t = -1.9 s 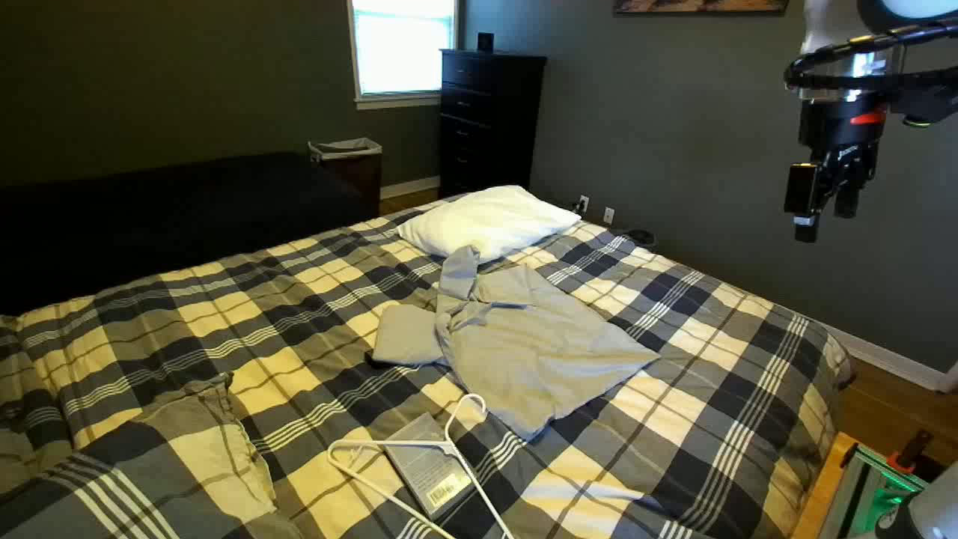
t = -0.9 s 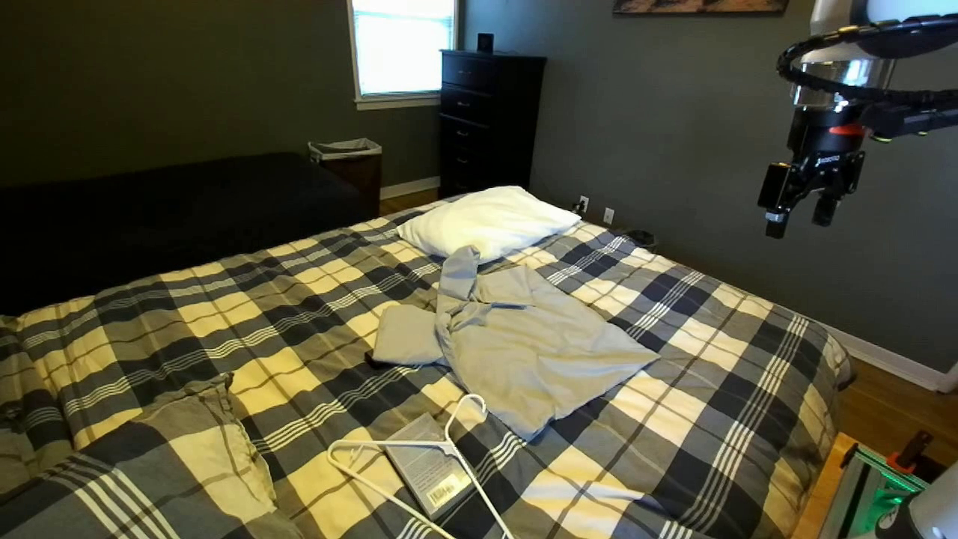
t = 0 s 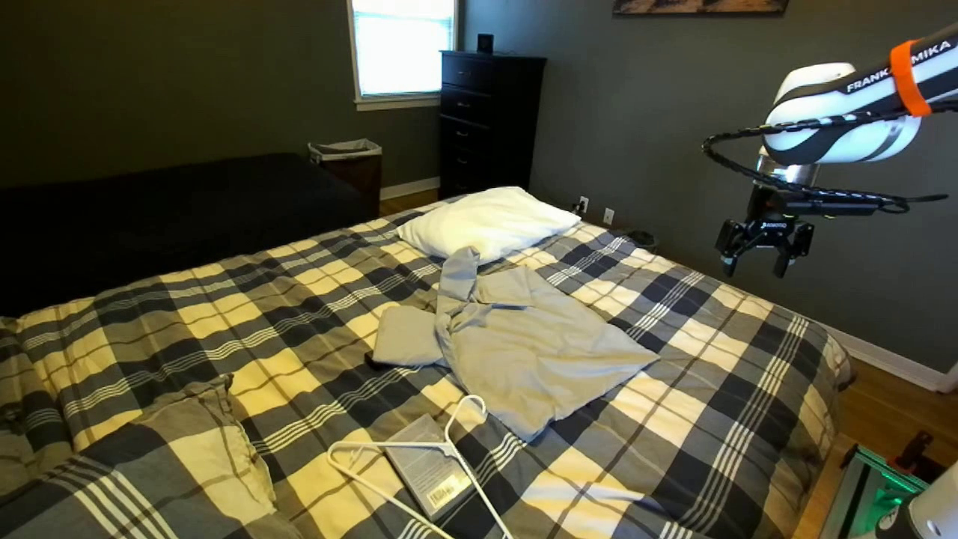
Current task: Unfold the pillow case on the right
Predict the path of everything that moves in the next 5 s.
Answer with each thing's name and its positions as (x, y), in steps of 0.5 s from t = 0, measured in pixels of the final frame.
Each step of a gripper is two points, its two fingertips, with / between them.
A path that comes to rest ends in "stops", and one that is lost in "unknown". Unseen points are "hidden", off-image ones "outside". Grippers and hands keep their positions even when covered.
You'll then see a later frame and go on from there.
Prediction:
grey pillow case: (533, 340) (533, 340) (533, 340) (533, 340) (533, 340) (533, 340) (533, 340) (534, 340) (560, 344) (608, 354) (627, 361)
gripper: (776, 275)/(730, 275) (730, 299)/(689, 289) (700, 344)/(662, 334) (690, 344)/(653, 333) (682, 349)/(648, 337) (670, 359)/(638, 346) (659, 363)/(642, 355) (643, 354)/(642, 353) (689, 352)/(687, 352) (789, 345)/(788, 344) (824, 360)/(798, 353)

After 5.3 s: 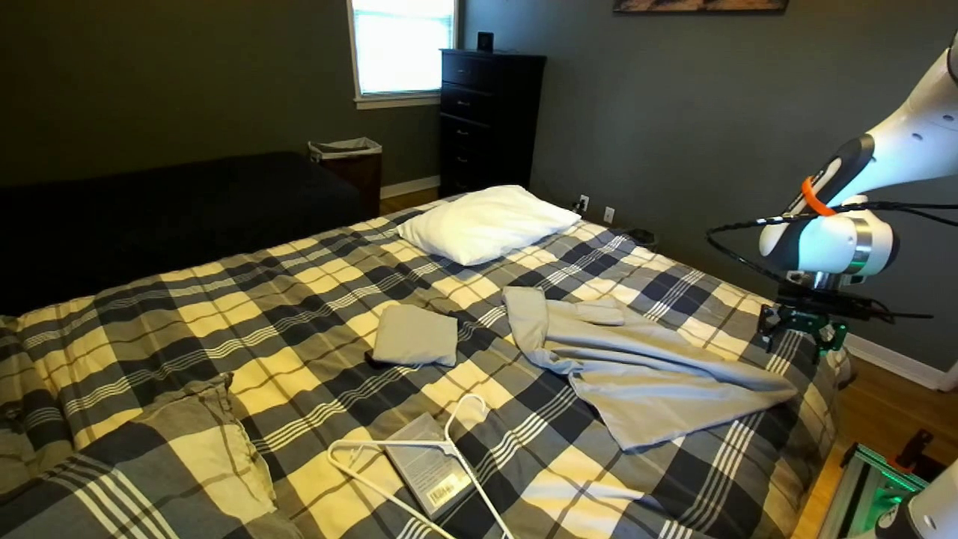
gripper: (812, 363)/(772, 353) (731, 318)/(691, 309) (660, 268)/(627, 257) (637, 269)/(605, 259) (591, 277)/(562, 269) (585, 277)/(557, 269) (566, 293)/(541, 284) (558, 292)/(539, 284) (548, 298)/(540, 294) (539, 297)/(539, 297) (476, 264)/(476, 264)

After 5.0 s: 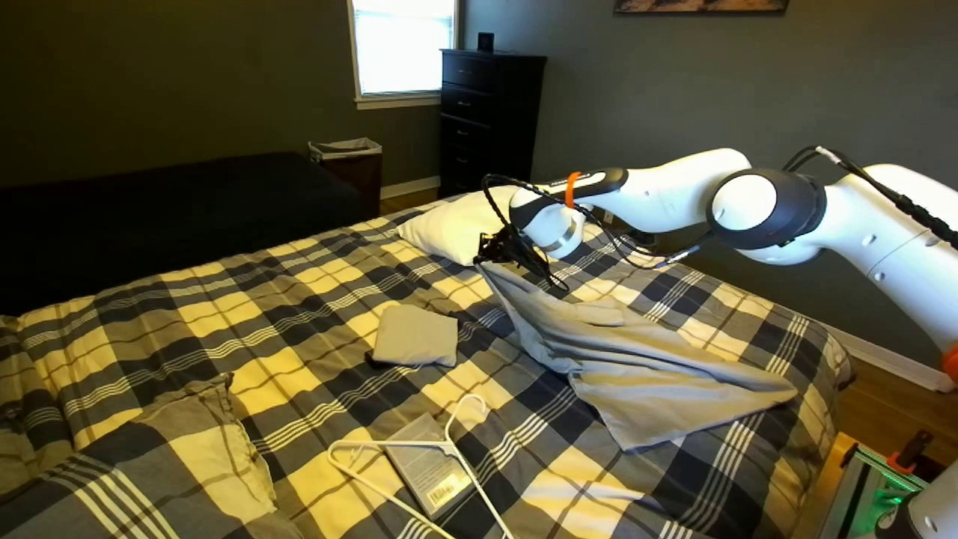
gripper: (476, 264)/(476, 264) (462, 252)/(461, 252) (439, 252)/(432, 248) (492, 243)/(470, 234) (556, 242)/(531, 234) (598, 257)/(571, 254) (602, 256)/(575, 256) (647, 277)/(626, 278) (651, 280)/(634, 283) (622, 289)/(613, 299) (610, 299)/(602, 309)

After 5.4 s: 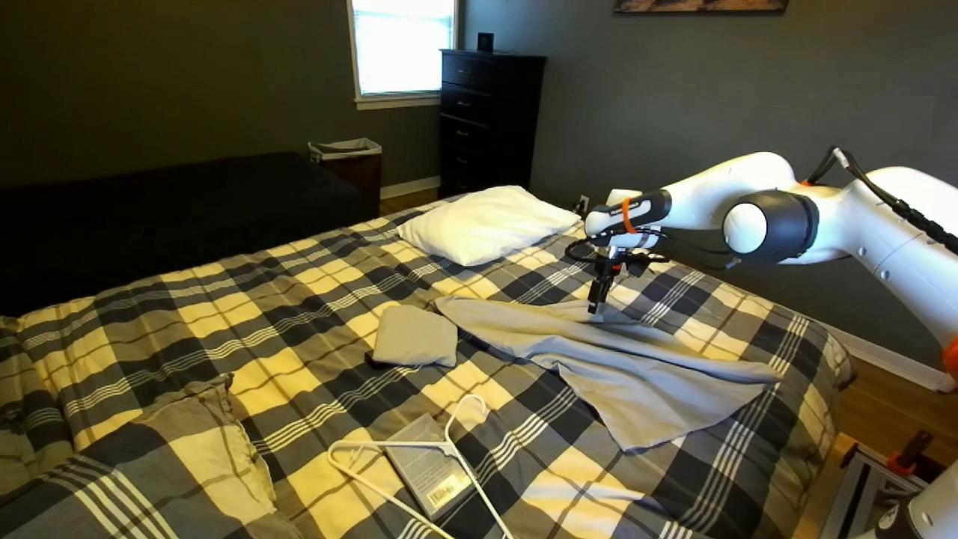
grey pillow case: (617, 364) (617, 364) (617, 364) (617, 364) (617, 364) (616, 363) (611, 353) stops
gripper: (602, 302)/(594, 313) (598, 306)/(590, 315) (602, 302)/(593, 312) (600, 315)/(594, 322) (598, 311)/(594, 315) (595, 306)/(595, 307) (591, 249)/(591, 249) (575, 237)/(574, 237) (556, 224)/(556, 224) (575, 209)/(575, 210) (582, 195)/(581, 196)

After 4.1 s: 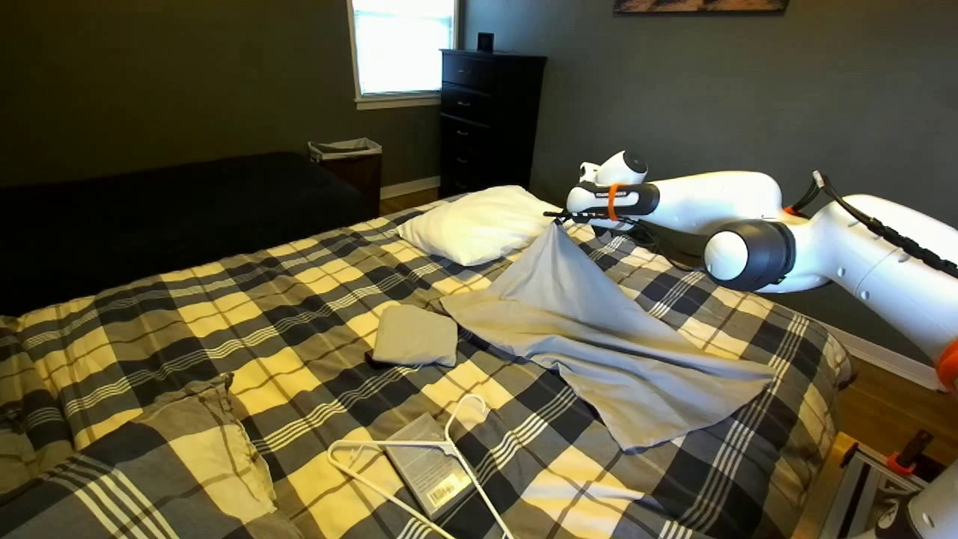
gripper: (558, 222)/(558, 223) (576, 207)/(576, 208) (584, 195)/(581, 197) (596, 186)/(579, 195) (569, 201)/(551, 212) (574, 211)/(563, 220) (593, 215)/(587, 222) (599, 212)/(590, 223) (611, 213)/(598, 229) (599, 241)/(589, 256) (596, 236)/(584, 251)

